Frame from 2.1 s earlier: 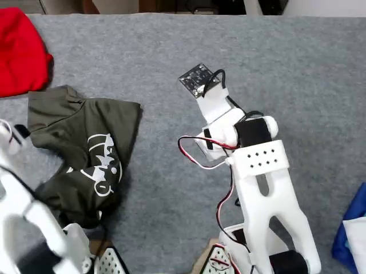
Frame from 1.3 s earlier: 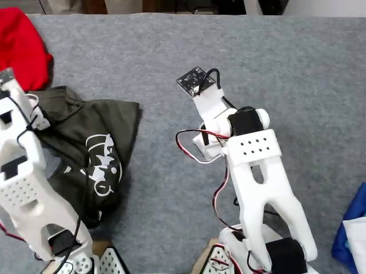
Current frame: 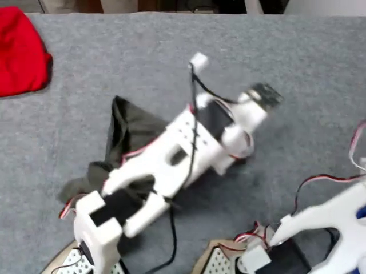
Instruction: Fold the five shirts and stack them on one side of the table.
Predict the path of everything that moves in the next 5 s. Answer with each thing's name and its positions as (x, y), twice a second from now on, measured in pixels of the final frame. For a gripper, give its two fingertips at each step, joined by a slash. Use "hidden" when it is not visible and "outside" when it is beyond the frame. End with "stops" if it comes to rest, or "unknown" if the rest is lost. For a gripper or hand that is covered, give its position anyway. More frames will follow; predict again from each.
olive green shirt: (148, 167) (148, 171) (149, 173) (149, 173) (149, 173) (159, 171) (186, 165) (210, 166) stops
left gripper: (238, 163)/(234, 166) (202, 131)/(183, 132) (149, 151)/(127, 150) (82, 168)/(56, 174) (55, 187)/(27, 192) (52, 191)/(24, 195) stops
right gripper: outside (344, 167)/(332, 163) (282, 156)/(265, 156) (205, 160)/(186, 169) (184, 168)/(168, 178) (198, 168)/(192, 171) (255, 151)/(249, 151) (290, 158)/(284, 155) (269, 141)/(252, 140) (189, 164)/(172, 172) (153, 177)/(143, 185)

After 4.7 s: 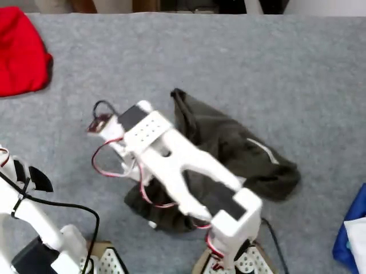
olive green shirt: (212, 167) (212, 167) (213, 165) (211, 163) (210, 163) (210, 163) (211, 161) (216, 153) (220, 150) stops
left gripper: (53, 192)/(25, 196) (54, 192)/(26, 196) (54, 192)/(26, 196) (54, 192)/(26, 196) (54, 192)/(26, 196) (54, 192)/(26, 196) (54, 192)/(26, 196) (68, 182)/(39, 186) (119, 150)/(90, 153) (163, 148)/(141, 145) (163, 133)/(147, 131)
right gripper: (157, 174)/(141, 185) (152, 178)/(144, 184) (164, 163)/(158, 167) (167, 159)/(156, 165) (165, 163)/(155, 169) (162, 168)/(154, 173) (160, 160)/(154, 164) (189, 137)/(180, 140) (242, 146)/(224, 151) (277, 182)/(259, 183) (279, 189)/(268, 190)

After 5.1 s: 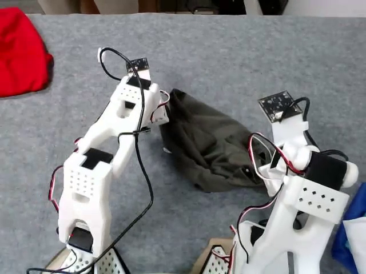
olive green shirt: (217, 148) (215, 147) (213, 145) (182, 147) (143, 150) (104, 153) (100, 161) (102, 164) (125, 159) (147, 157) (145, 164)
left gripper: (161, 129)/(146, 127) (153, 126)/(148, 124) (147, 110)/(141, 109) (107, 108)/(103, 108) (60, 110)/(56, 111) (12, 111)/(9, 114) (12, 130)/(6, 133) (15, 143)/(10, 147) (17, 145)/(11, 148) (19, 145)/(13, 148) (22, 146)/(16, 149)
right gripper: (278, 189)/(269, 190) (274, 188)/(268, 190) (274, 188)/(268, 190) (277, 158)/(268, 159) (280, 119)/(269, 121) (284, 81)/(269, 83) (205, 123)/(187, 129) (166, 149)/(154, 155) (201, 138)/(193, 140) (223, 129)/(215, 130) (185, 133)/(174, 137)

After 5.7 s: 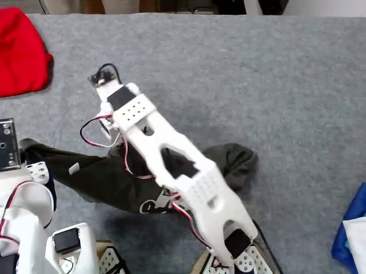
olive green shirt: (142, 173) (143, 171) (143, 168) (160, 140) (176, 111) (183, 111) (183, 127) (181, 134) (180, 141) (179, 148) (181, 153)
left gripper: (26, 148)/(21, 150) (26, 147)/(21, 150) (26, 147)/(21, 150) (15, 131)/(12, 134) (4, 115)/(3, 119) (0, 110)/(0, 114) (7, 111)/(6, 115) (37, 112)/(34, 114) (67, 112)/(63, 113) (92, 120)/(86, 120) (92, 154)/(86, 153)
right gripper: (131, 140)/(117, 148) (125, 144)/(119, 147) (132, 129)/(126, 132) (226, 81)/(218, 85) (320, 33)/(310, 37) (354, 15)/(343, 19) (340, 22)/(329, 25) (299, 48)/(289, 51) (257, 74)/(249, 76) (225, 103)/(219, 105) (233, 147)/(227, 149)

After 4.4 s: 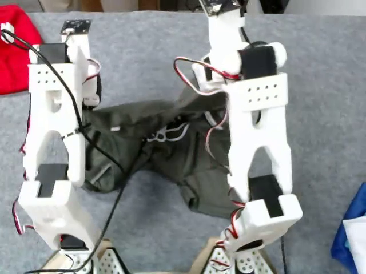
olive green shirt: (178, 147) (182, 152) (178, 158) (176, 160) (173, 160) (170, 161) (169, 159) (166, 156) stops
left gripper: (91, 112)/(86, 112) (93, 152)/(88, 151) (88, 164)/(82, 163) (80, 178)/(74, 176) (95, 159)/(89, 157) (110, 148)/(104, 146) (105, 140)/(99, 138) (96, 125)/(90, 123) (93, 143)/(87, 142) (91, 169)/(85, 168) (89, 192)/(82, 192)
right gripper: (224, 95)/(217, 96) (232, 138)/(225, 139) (238, 184)/(232, 186) (248, 193)/(241, 194) (238, 164)/(231, 166) (227, 139)/(220, 140) (233, 126)/(227, 127) (246, 114)/(239, 114) (245, 134)/(239, 135) (241, 161)/(235, 164) (235, 183)/(229, 186)

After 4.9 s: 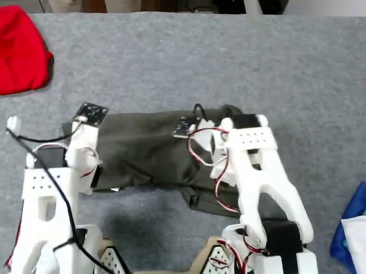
left gripper: (90, 190)/(83, 190) (88, 195)/(81, 195) (86, 196)/(79, 196) (85, 198)/(79, 197) (85, 199)/(78, 199) (85, 199)/(78, 199) (85, 200)/(78, 199) (85, 200)/(78, 200) (85, 193)/(78, 192) (93, 169)/(87, 169) (96, 146)/(90, 145)
right gripper: (238, 183)/(232, 187) (230, 183)/(225, 186) (233, 186)/(228, 190) (225, 204)/(220, 208) (219, 217)/(214, 221) (224, 209)/(219, 213) (226, 208)/(221, 212) (221, 215)/(216, 219) (221, 191)/(216, 195) (225, 146)/(219, 149) (227, 121)/(221, 125)

